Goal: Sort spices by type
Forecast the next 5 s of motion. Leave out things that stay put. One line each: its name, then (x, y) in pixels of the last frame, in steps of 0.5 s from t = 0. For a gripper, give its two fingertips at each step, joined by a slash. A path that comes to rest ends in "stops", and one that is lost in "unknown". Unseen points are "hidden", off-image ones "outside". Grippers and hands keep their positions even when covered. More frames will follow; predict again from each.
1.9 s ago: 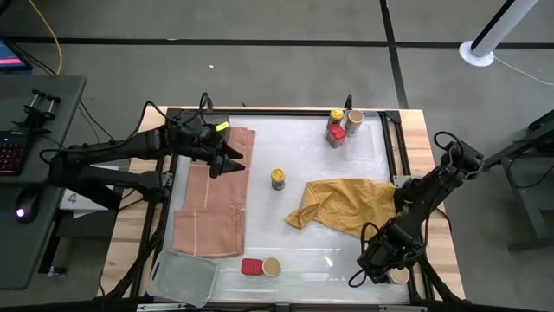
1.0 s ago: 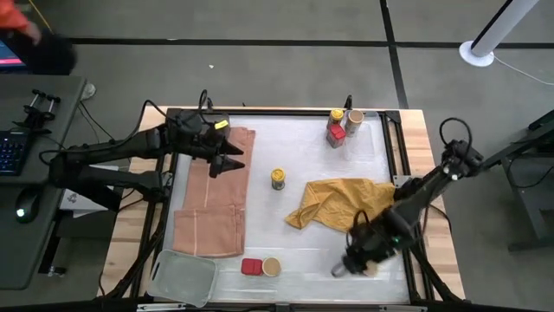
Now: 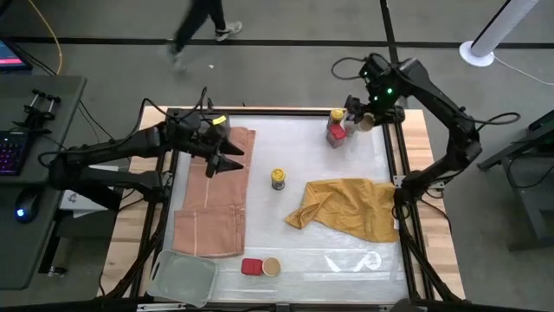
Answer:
tan-lidded spice jar: (358, 125) (355, 125) (365, 135) (371, 145) (370, 135) (363, 132) (360, 131) stops
robot's left gripper: (244, 154)/(243, 166) (242, 127)/(244, 136) (235, 120)/(237, 128) (231, 114)/(233, 121) stops
robot's right gripper: (356, 124)/(371, 127) (356, 122)/(371, 123) (363, 121)/(378, 124) (370, 148)/(385, 150) (367, 129)/(382, 131) (360, 131)/(376, 131) (353, 127)/(368, 127) (351, 125)/(366, 126) (352, 125)/(368, 125) (350, 127)/(367, 127) (358, 106)/(376, 102)

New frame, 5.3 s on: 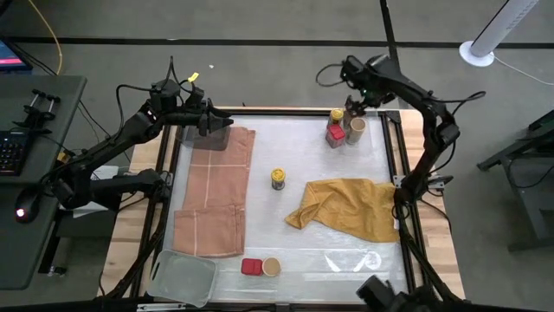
robot's left gripper: (231, 115)/(233, 121) (231, 115)/(233, 121) (231, 115)/(233, 120) (231, 115)/(233, 120) (231, 115)/(233, 120) (241, 135)/(239, 144) (243, 159)/(245, 176) (227, 200)/(226, 201) (228, 213)/(228, 213) (229, 204)/(229, 204) (228, 200)/(228, 200)
robot's right gripper: (366, 114)/(383, 105) (375, 133)/(389, 125) (367, 139)/(368, 139) (362, 134)/(362, 134) (360, 129)/(360, 129) (355, 111)/(355, 111) (320, 125)/(320, 125) (286, 196)/(286, 196) (264, 242)/(266, 231) (283, 272)/(279, 248) (280, 278)/(274, 254)

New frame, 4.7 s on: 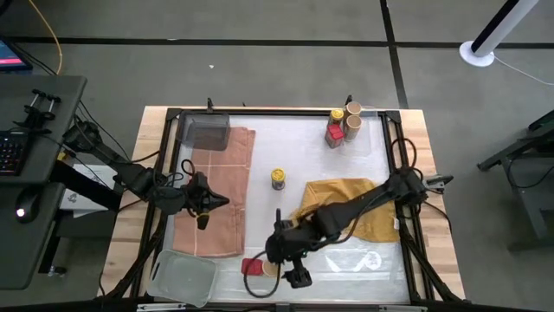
tan-lidded spice jar: (271, 267) hidden hidden hidden hidden hidden hidden (367, 122) (367, 121) stops
robot's left gripper: (229, 201)/(229, 201) (228, 200)/(228, 200) (227, 201)/(227, 201) (227, 201)/(227, 201) (227, 200)/(227, 200) (243, 169)/(243, 169) (262, 146)/(262, 146) (280, 133)/(280, 133) (267, 121)/(267, 121) (252, 113)/(252, 113) (252, 112)/(252, 112)
robot's right gripper: (284, 277)/(278, 253) (277, 276)/(271, 252) (275, 278)/(268, 255) (275, 279)/(269, 256) (271, 273)/(267, 256) (293, 227)/(292, 210) (334, 152)/(344, 139) (366, 125)/(381, 122) (365, 112)/(380, 113) (361, 113)/(375, 114) (361, 109)/(381, 112)

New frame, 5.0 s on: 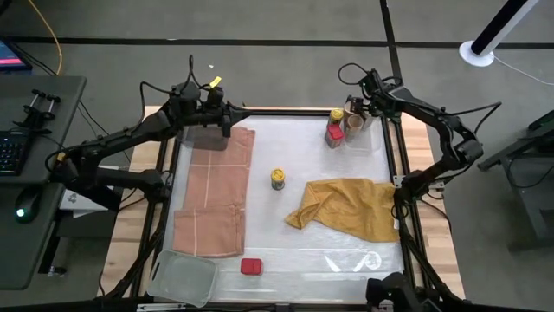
yellow-capped spice bottle: (278, 179) (278, 179) (278, 179) (278, 179) (278, 179) (278, 179) (278, 179) (262, 148) (236, 109) (227, 116) (218, 124)
robot's left gripper: (252, 112)/(252, 112) (252, 114)/(252, 114) (265, 132)/(265, 144) (284, 159)/(280, 176) (285, 166)/(279, 182) (285, 168)/(277, 184) (284, 172)/(277, 185) (276, 151)/(273, 161) (214, 99)/(220, 106) (212, 114)/(219, 120) (213, 114)/(222, 122)
robot's right gripper: (361, 109)/(381, 112) (362, 99)/(382, 102) (342, 100)/(360, 101) (336, 108)/(352, 106) stops

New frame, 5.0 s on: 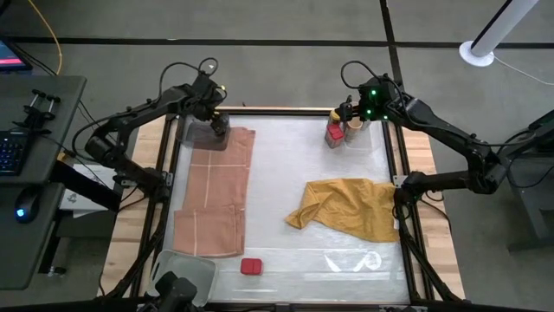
yellow-capped spice bottle: (335, 120) (335, 120) (335, 120) (335, 120) (334, 118) (333, 118) (328, 118) (310, 127) (295, 142) (274, 144) (260, 144)
robot's left gripper: (213, 114)/(222, 122) (215, 104)/(224, 112) (231, 95)/(239, 102) (255, 106)/(257, 108) (242, 97)/(242, 97) (241, 100)/(241, 100) stops
robot's right gripper: (335, 111)/(352, 109) (335, 111)/(352, 109) (331, 115)/(346, 114) (338, 112)/(338, 112) (336, 114)/(336, 114) (338, 112)/(338, 112) (336, 112)/(336, 112) (313, 122)/(313, 122) (299, 136)/(299, 136) (277, 139)/(277, 139) (259, 132)/(259, 132)

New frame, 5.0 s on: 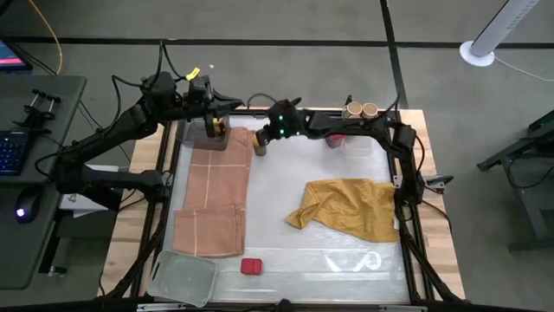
yellow-capped spice bottle: (260, 144) (260, 144) (260, 144) (260, 144) (260, 144) (259, 144) (253, 138) (229, 113) (218, 127) (219, 134) (220, 135)
robot's left gripper: (241, 102)/(241, 102) (241, 102)/(242, 108) (258, 117)/(262, 134) (262, 128)/(263, 144) (262, 135)/(261, 151) (262, 135)/(261, 150) (261, 131)/(261, 141) (218, 107)/(222, 117) (208, 121)/(214, 129) (213, 128)/(218, 136) (217, 125)/(223, 136)
robot's right gripper: (259, 132)/(259, 132) (279, 108)/(279, 108) (329, 112)/(329, 112) (340, 133)/(340, 133) stops

